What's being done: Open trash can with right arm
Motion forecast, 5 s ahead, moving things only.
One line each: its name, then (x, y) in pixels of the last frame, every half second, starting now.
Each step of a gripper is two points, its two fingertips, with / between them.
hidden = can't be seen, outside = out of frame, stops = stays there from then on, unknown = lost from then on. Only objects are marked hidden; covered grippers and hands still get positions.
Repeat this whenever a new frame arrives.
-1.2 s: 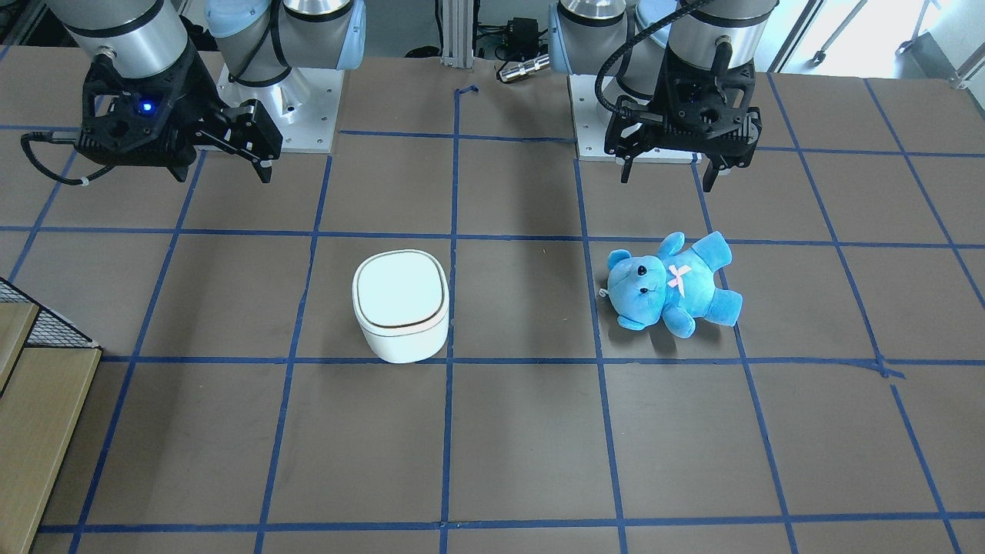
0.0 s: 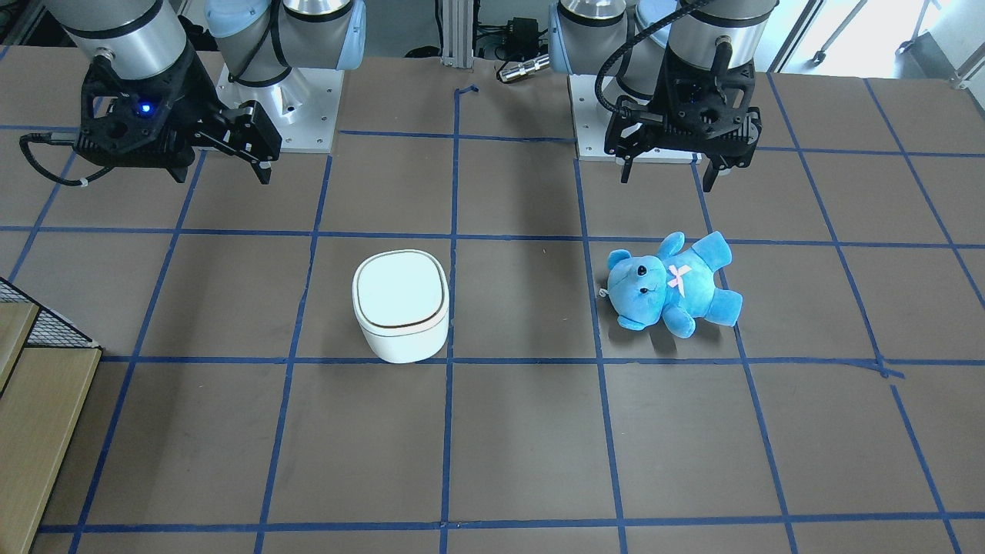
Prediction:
robot's right gripper: (263, 178)/(186, 175) (261, 178)/(184, 175) (262, 179)/(185, 176) (262, 180)/(185, 177) (263, 180)/(186, 178) (264, 181)/(189, 179) (249, 189)/(218, 187) (247, 202)/(247, 202) (292, 242)/(292, 242) (325, 264)/(324, 264) (349, 270)/(348, 270)

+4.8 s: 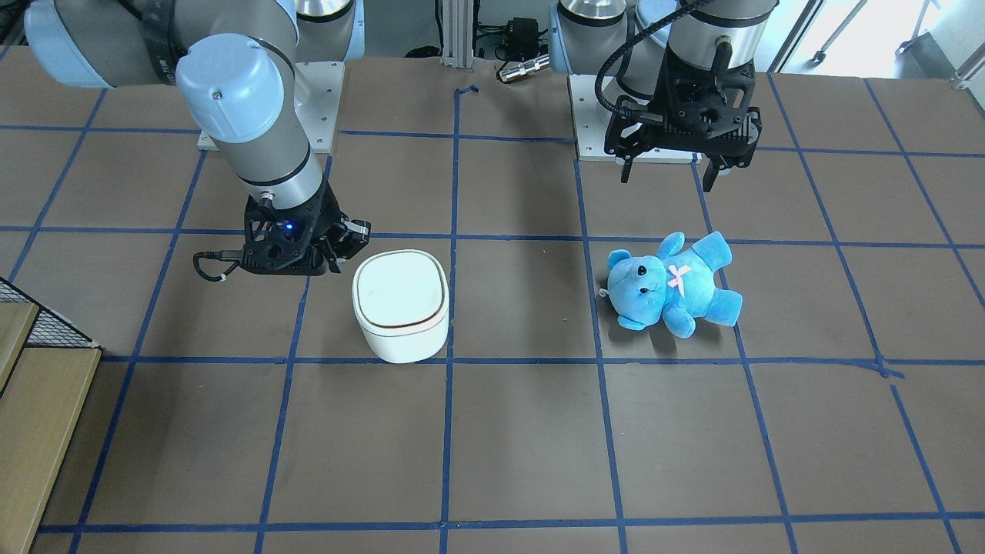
white trash can lid: (400, 288) (400, 288) (400, 288) (400, 288) (400, 288) (400, 287) (400, 286) (400, 286) (407, 278) (417, 268) (417, 268)
robot's right gripper: (338, 267)/(338, 267) (356, 276)/(356, 276) (359, 282)/(359, 282) (361, 287)/(361, 287) (362, 288)/(362, 288) (361, 288)/(361, 288) (350, 274)/(350, 274) (322, 253)/(294, 252) (276, 221)/(200, 215) (268, 213)/(192, 206) (268, 213)/(192, 206)

